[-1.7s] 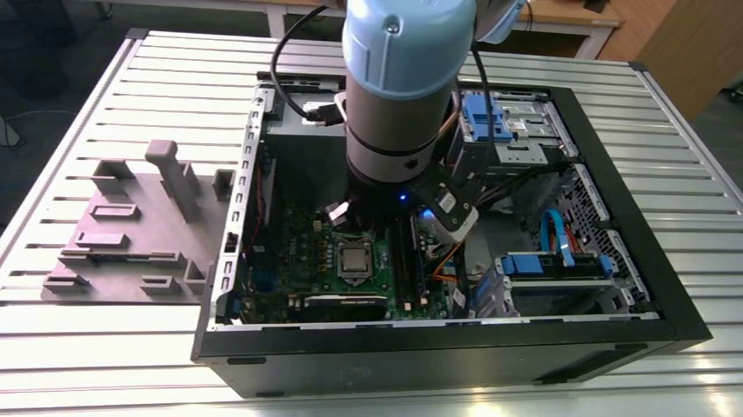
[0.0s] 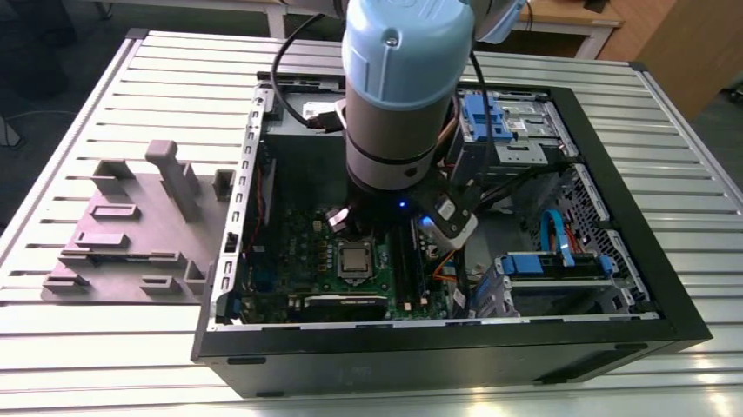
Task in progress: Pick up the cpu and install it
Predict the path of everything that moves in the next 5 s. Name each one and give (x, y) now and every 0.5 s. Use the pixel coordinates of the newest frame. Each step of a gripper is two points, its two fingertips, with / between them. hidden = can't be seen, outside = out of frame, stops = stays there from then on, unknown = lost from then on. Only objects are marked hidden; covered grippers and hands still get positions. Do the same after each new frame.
gripper: (382, 242)/(382, 243) (382, 243)/(381, 243) (382, 244)/(382, 244) (381, 249)/(381, 249) (378, 252)/(378, 252) (375, 255)/(375, 255) (374, 257)/(374, 257) (372, 258)/(371, 258) (371, 262)/(371, 262) stops

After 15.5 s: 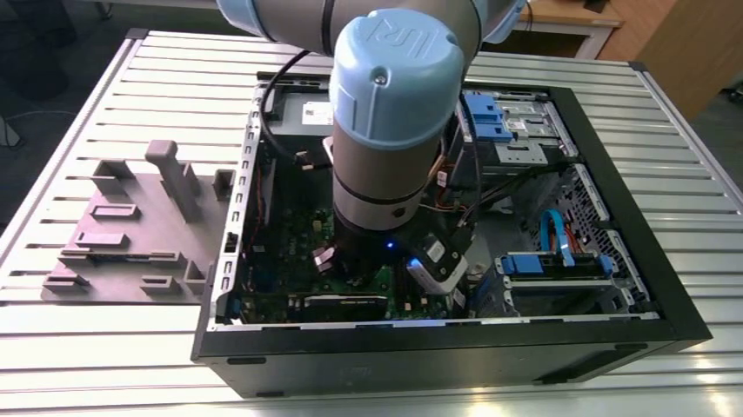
gripper: (370, 283)/(370, 283) (369, 285)/(369, 285) (368, 286)/(368, 286) (369, 286)/(368, 286) (369, 284)/(369, 284) (371, 283)/(371, 283) (375, 281)/(375, 281) (377, 278)/(376, 279) (377, 275)/(377, 275) (378, 272)/(378, 272) (378, 267)/(378, 267)

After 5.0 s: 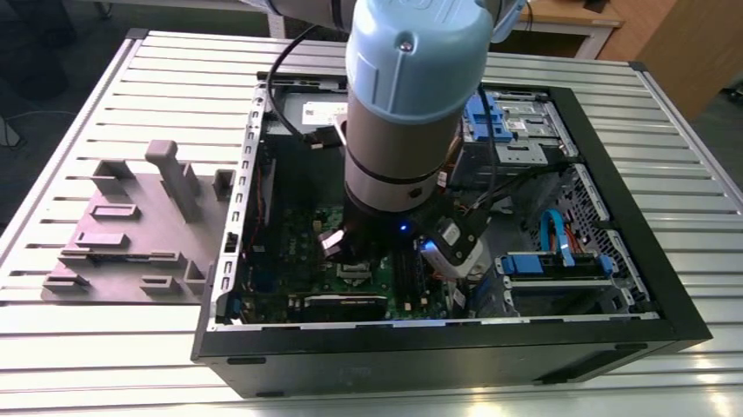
gripper: (378, 267)/(378, 267) (379, 261)/(379, 261) (379, 257)/(379, 257) (378, 256)/(378, 257) (377, 261)/(377, 261) (376, 267)/(376, 267) (374, 271)/(374, 271) (372, 274)/(372, 274) (369, 278)/(369, 279) stops

